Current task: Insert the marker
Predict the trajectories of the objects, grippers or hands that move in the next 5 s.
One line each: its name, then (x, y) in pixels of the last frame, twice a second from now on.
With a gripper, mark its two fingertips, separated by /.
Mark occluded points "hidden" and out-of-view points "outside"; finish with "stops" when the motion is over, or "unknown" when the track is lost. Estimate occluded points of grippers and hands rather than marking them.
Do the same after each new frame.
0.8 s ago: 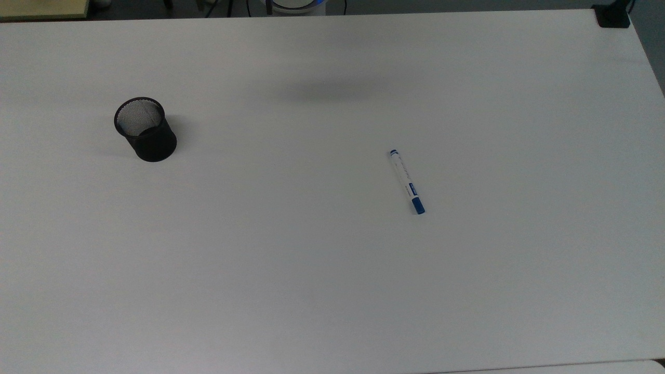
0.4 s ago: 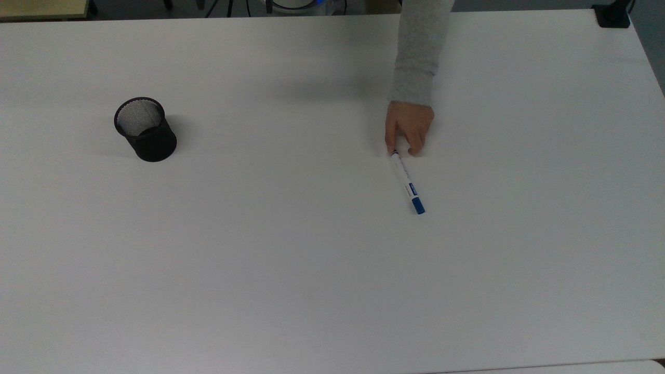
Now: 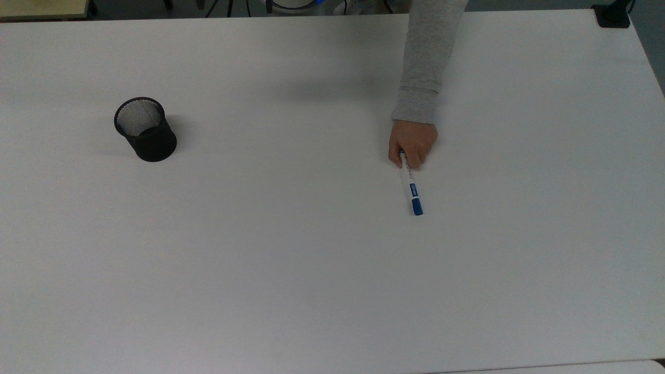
blue and white marker: (410, 183) (410, 183) (410, 183) (410, 183) (410, 183) (410, 183) (410, 183) (409, 183) (407, 184) (380, 183) (242, 148)
black robot gripper: outside outside outside (272, 69)/(336, 65) (316, 106)/(376, 104) (357, 148)/(407, 149) (379, 170)/(420, 171) (392, 182)/(420, 183) (401, 189)/(412, 190) (373, 188)/(384, 190) (237, 149)/(247, 155)

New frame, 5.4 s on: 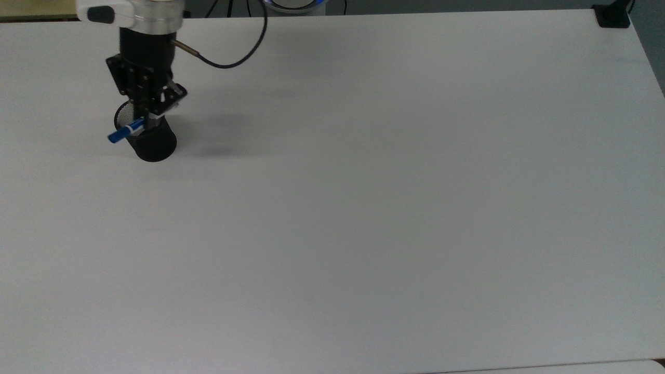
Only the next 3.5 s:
blue and white marker: (140, 123) (118, 118) (112, 118) (131, 127) (143, 132) stops
black robot gripper: (137, 121)/(146, 129) (112, 118)/(121, 126) (106, 118)/(115, 127) (103, 117)/(122, 129) (93, 108)/(127, 127) (104, 91)/(152, 117) (164, 68)/(219, 89) (228, 35)/(290, 45)

